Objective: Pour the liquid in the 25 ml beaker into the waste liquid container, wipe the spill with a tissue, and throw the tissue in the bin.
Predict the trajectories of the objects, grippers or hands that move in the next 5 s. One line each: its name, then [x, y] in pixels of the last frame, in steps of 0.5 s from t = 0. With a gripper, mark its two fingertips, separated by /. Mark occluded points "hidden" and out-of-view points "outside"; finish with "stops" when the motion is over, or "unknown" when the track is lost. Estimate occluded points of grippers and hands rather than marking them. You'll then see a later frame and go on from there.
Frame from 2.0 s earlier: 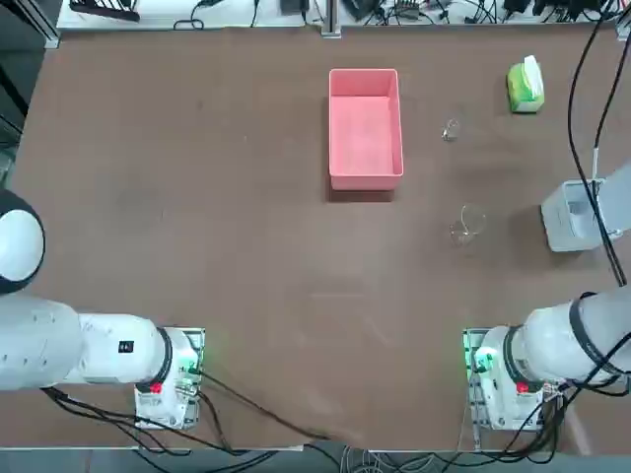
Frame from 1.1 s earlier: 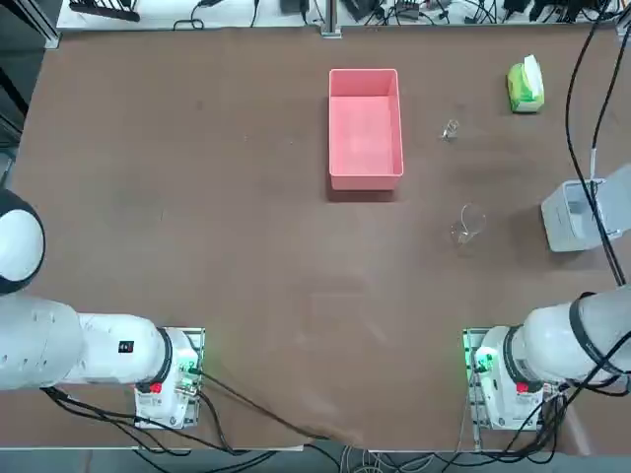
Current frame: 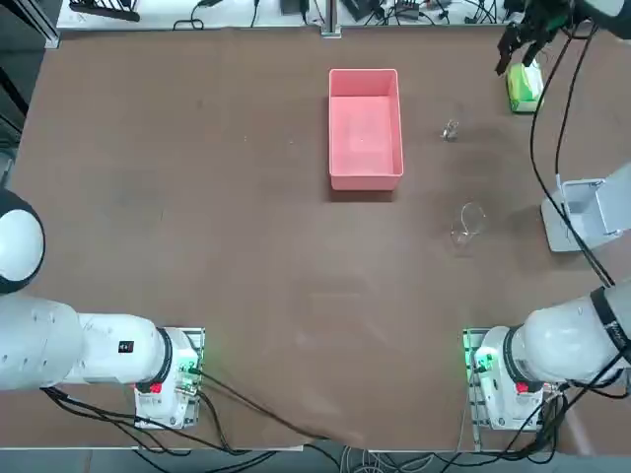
right gripper: [527, 65]/[499, 73] [519, 75]/[497, 89] [512, 82]/[497, 99] [504, 82]/[495, 103] [501, 83]/[497, 107] [499, 88]/[498, 113] [492, 96]/[493, 120] [484, 104]/[487, 127] [479, 108]/[481, 131] [474, 108]/[477, 131] [469, 109]/[472, 132]

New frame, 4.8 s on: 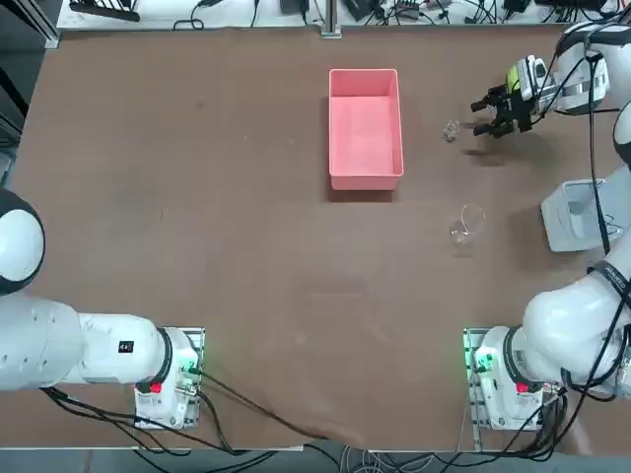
right gripper: [471, 107]/[474, 131] [467, 110]/[470, 133] [463, 113]/[466, 136] [459, 112]/[463, 136] [456, 111]/[460, 136] [454, 111]/[457, 136] [453, 113]/[457, 139] [451, 114]/[455, 140] [447, 113]/[451, 139] stops

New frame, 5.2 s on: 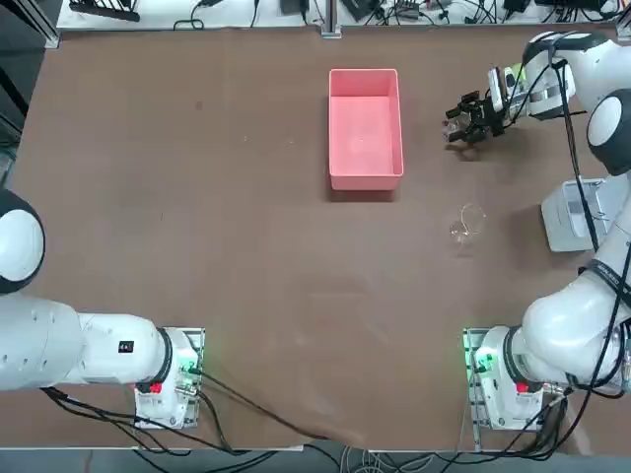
small glass beaker: [451, 130] [451, 130] [451, 130] [451, 130] [451, 130] [451, 130] [451, 130] [451, 129] [452, 123] [455, 106] [452, 97]
right gripper: [446, 114]/[449, 139] [445, 116]/[448, 140] [445, 117]/[448, 141] [445, 117]/[448, 141] [444, 120]/[447, 143] [444, 122]/[446, 142] [444, 122]/[446, 142] [444, 122]/[446, 140] [445, 117]/[447, 135] [448, 101]/[450, 118] [445, 90]/[446, 108]

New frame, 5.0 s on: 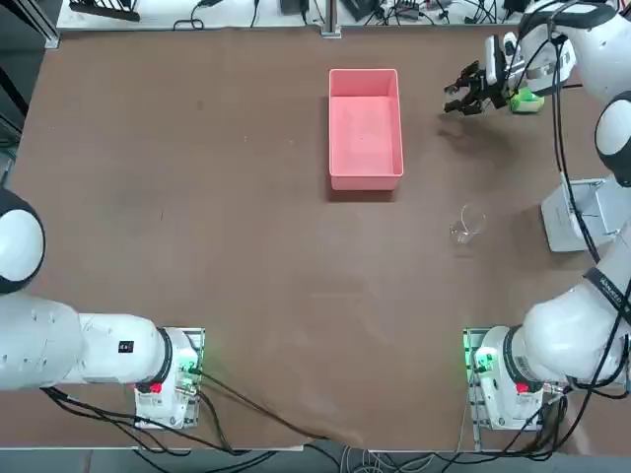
small glass beaker: [452, 97] [444, 93] [440, 89] [440, 85] [433, 89] [428, 89] [424, 88] [419, 86] [417, 82] stops
right gripper: [445, 90]/[446, 108] [437, 86]/[437, 105] [433, 81]/[434, 100] [433, 78]/[434, 98] [428, 83]/[428, 102] [424, 85]/[424, 103] [421, 85]/[421, 103] [416, 85]/[416, 102] [415, 82]/[415, 98] [412, 79]/[410, 95] [412, 79]/[410, 94]

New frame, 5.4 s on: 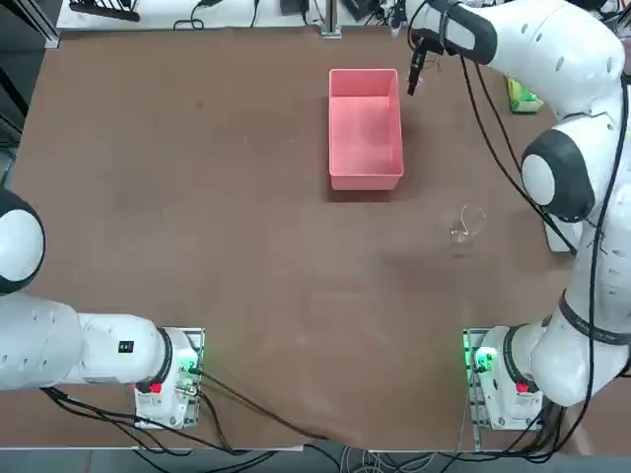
small glass beaker: [415, 79] [411, 80] [407, 81] [403, 83] [399, 84] [394, 87] [393, 91] [398, 97] [401, 99] [401, 109] [399, 120]
right gripper: [412, 79]/[410, 94] [408, 79]/[406, 94] [403, 80]/[401, 94] [399, 81]/[398, 95] [395, 83]/[394, 97] [389, 86]/[390, 100] [386, 92]/[390, 105] [390, 97]/[397, 110] [393, 100]/[401, 112] [393, 109]/[401, 121] [392, 122]/[401, 133]

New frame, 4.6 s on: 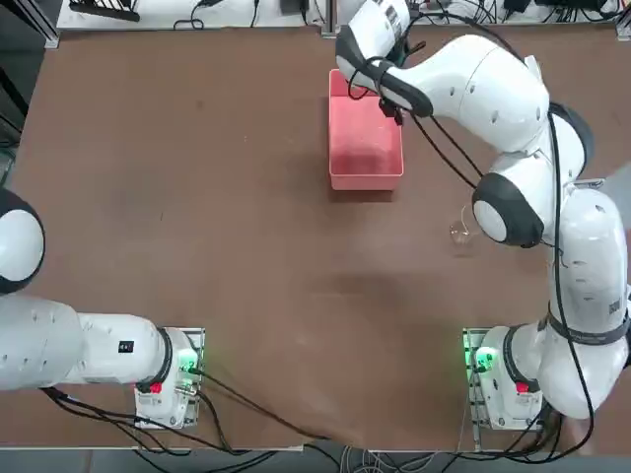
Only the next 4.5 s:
small glass beaker: [400, 112] [399, 120] hidden hidden hidden [395, 93] [411, 39] [446, 31] [462, 35] [465, 46]
right gripper: [392, 112]/[400, 124] [392, 123]/[401, 134] [392, 127]/[401, 138] [391, 125]/[400, 136] [389, 120]/[398, 131] [385, 94]/[392, 105] [404, 38]/[403, 55] [441, 28]/[438, 43] [457, 34]/[457, 52] [459, 45]/[460, 65]

